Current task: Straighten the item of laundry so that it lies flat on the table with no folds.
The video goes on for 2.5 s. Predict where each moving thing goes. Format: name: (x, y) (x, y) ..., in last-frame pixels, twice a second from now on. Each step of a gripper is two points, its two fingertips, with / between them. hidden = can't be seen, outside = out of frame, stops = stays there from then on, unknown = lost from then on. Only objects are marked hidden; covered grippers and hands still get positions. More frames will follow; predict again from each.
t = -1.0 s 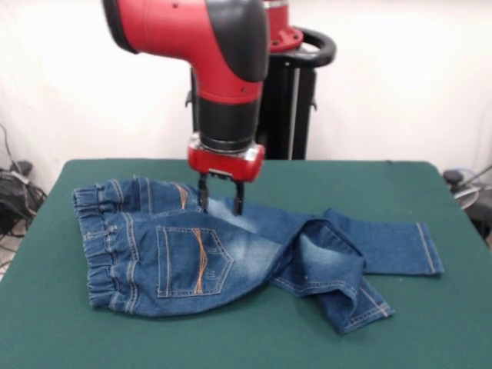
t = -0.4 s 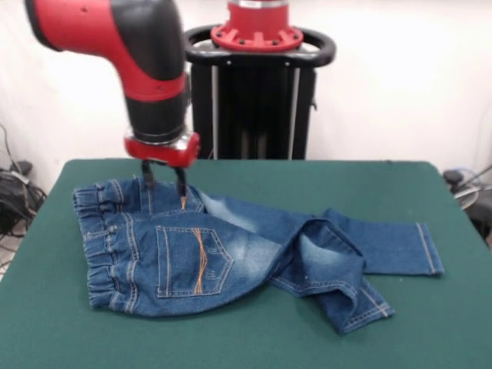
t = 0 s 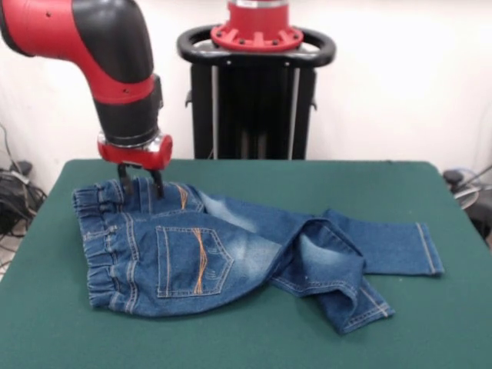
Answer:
gripper: (156, 197)/(134, 194) (152, 203)/(130, 201) (138, 200)/(115, 198) (119, 199)/(95, 199) (112, 204)/(88, 204) (110, 211)/(86, 212)

